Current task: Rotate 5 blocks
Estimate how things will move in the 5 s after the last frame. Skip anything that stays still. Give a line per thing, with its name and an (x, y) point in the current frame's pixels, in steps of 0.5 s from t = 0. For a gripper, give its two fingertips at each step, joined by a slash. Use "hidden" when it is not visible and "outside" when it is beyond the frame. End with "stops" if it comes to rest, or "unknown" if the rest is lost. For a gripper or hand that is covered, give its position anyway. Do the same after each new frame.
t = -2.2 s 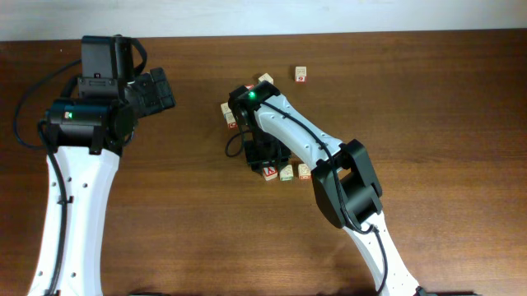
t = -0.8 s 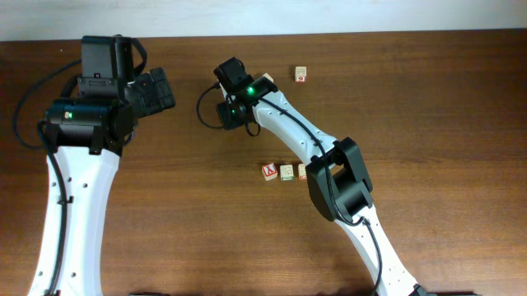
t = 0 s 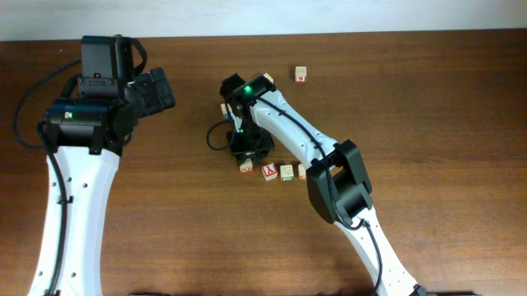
wooden block with red number side: (245, 165) (253, 171) stops
wooden picture block with red side: (305, 171) (305, 171) (305, 171) (305, 171) (305, 171) (305, 171) (305, 171) (305, 171) (303, 171) (297, 172) (294, 172)
wooden block with yellow side: hidden hidden hidden (320, 171) (320, 171) (320, 171) (320, 171) (320, 171) (315, 171) (310, 170) (306, 170)
robot's left gripper: (112, 101)/(160, 86) (112, 101)/(160, 86) (112, 101)/(160, 86) (112, 101)/(160, 86) (122, 110)/(170, 97) (152, 119)/(182, 108) (196, 127)/(196, 127) (199, 122)/(199, 122) stops
robot's right gripper: (240, 165)/(250, 163) (247, 172)/(259, 170) (246, 168)/(259, 166) (250, 106)/(265, 104) (352, 85)/(381, 84) (337, 138)/(378, 144) (355, 156)/(359, 156) (339, 168)/(342, 169) (322, 168)/(324, 168) (307, 167)/(309, 167) (300, 150)/(302, 150)

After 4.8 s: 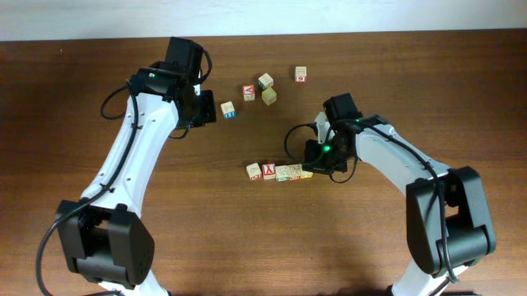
robot's left gripper: (200, 118)/(200, 118) (190, 107)/(190, 107) (180, 105)/(180, 105) (180, 106)/(180, 106) (180, 107)/(180, 107) (180, 107)/(180, 107) (180, 106)/(180, 106) (180, 106)/(180, 106) (180, 106)/(180, 106) (180, 106)/(180, 106) (174, 107)/(174, 107)
robot's right gripper: (304, 169)/(306, 169) (279, 136)/(280, 136) (268, 153)/(268, 153) (266, 157)/(266, 157) (267, 160)/(267, 160) (267, 162)/(267, 162) (255, 144)/(258, 144) (248, 152)/(248, 152) (250, 158)/(251, 158) (254, 163)/(254, 163) (250, 158)/(251, 158)

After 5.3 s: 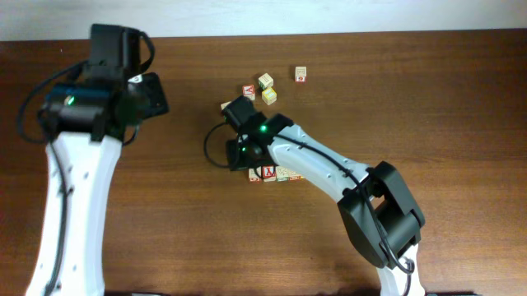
robot's left gripper: (145, 99)/(145, 99) (139, 108)/(139, 108) (157, 100)/(157, 100) (163, 98)/(163, 98) (163, 98)/(163, 98) (163, 98)/(163, 98) (163, 98)/(163, 98) (173, 98)/(173, 98) (189, 103)/(189, 103) (212, 109)/(212, 109) (224, 116)/(224, 116)
robot's right gripper: (239, 162)/(239, 162) (236, 174)/(236, 174) (237, 172)/(237, 172) (241, 171)/(241, 171) (246, 170)/(246, 170) (251, 171)/(251, 171) (239, 130)/(239, 130) (292, 101)/(292, 101) (327, 89)/(327, 89) (369, 118)/(369, 118) (362, 139)/(362, 139)

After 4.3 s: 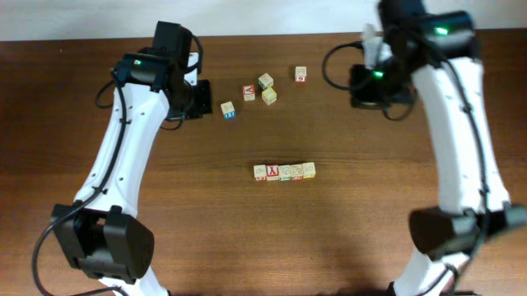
robot's left gripper: (203, 110)/(203, 110) (217, 111)/(217, 111) (230, 126)/(230, 126) (231, 139)/(231, 139) (237, 153)/(237, 153) (233, 156)/(233, 156) (233, 167)/(233, 167) (238, 169)/(238, 169) (240, 167)/(240, 167) stops
robot's right gripper: (357, 105)/(357, 105) (362, 135)/(362, 135) (359, 146)/(359, 146) (350, 161)/(350, 161) (344, 160)/(344, 160) (337, 159)/(338, 159) (330, 162)/(330, 162) (326, 164)/(326, 164) (319, 169)/(319, 169) stops

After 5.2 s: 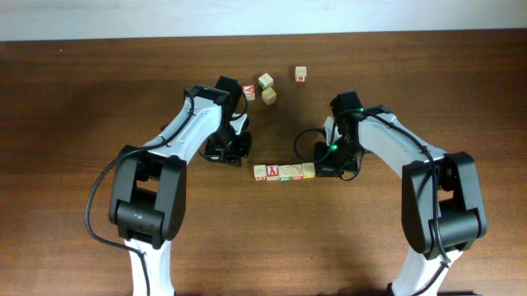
robot's left gripper: (241, 165)/(241, 165) (241, 164)/(241, 164) (220, 143)/(220, 143) (225, 144)/(225, 144) (229, 153)/(229, 153) (235, 164)/(235, 164) (243, 169)/(243, 169) (248, 170)/(248, 170) stops
robot's right gripper: (317, 175)/(317, 175) (310, 178)/(310, 178) (327, 165)/(327, 165) (333, 149)/(334, 149) (332, 150)/(333, 150) (328, 153)/(328, 153) (326, 154)/(326, 154) (326, 154)/(326, 154) (326, 159)/(326, 159) stops

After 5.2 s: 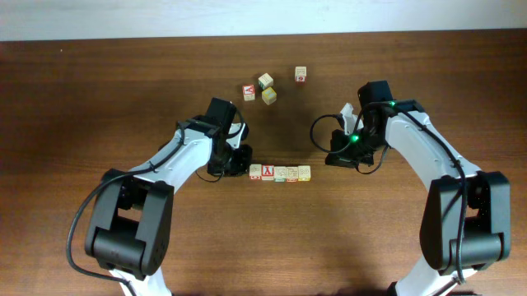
red letter Y block: (268, 173) (268, 173) (268, 173) (267, 173) (267, 173) (266, 172) (266, 172) (267, 172) (266, 172) (263, 171) (257, 168)
wooden block with green side: (280, 174) (280, 174) (280, 174) (280, 174) (279, 174) (278, 173) (278, 173) (279, 174) (278, 175) (275, 173) (269, 168)
wooden picture block with red side: (292, 174) (292, 174) (292, 174) (292, 174) (291, 174) (290, 174) (291, 173) (291, 174) (290, 175) (287, 173) (281, 168)
wooden block with yellow side: (305, 173) (305, 173) (305, 173) (304, 173) (303, 173) (302, 173) (302, 173) (303, 174) (302, 175) (299, 172) (293, 166)
robot's right gripper: (327, 163)/(327, 163) (327, 163)/(327, 163) (317, 170)/(318, 170) (313, 174)/(314, 174) (311, 174)/(311, 174) (310, 174)/(310, 174) (310, 174)/(310, 174) (311, 176)/(311, 176) (309, 178)/(310, 178) (306, 177)/(306, 177) (301, 167)/(301, 167)

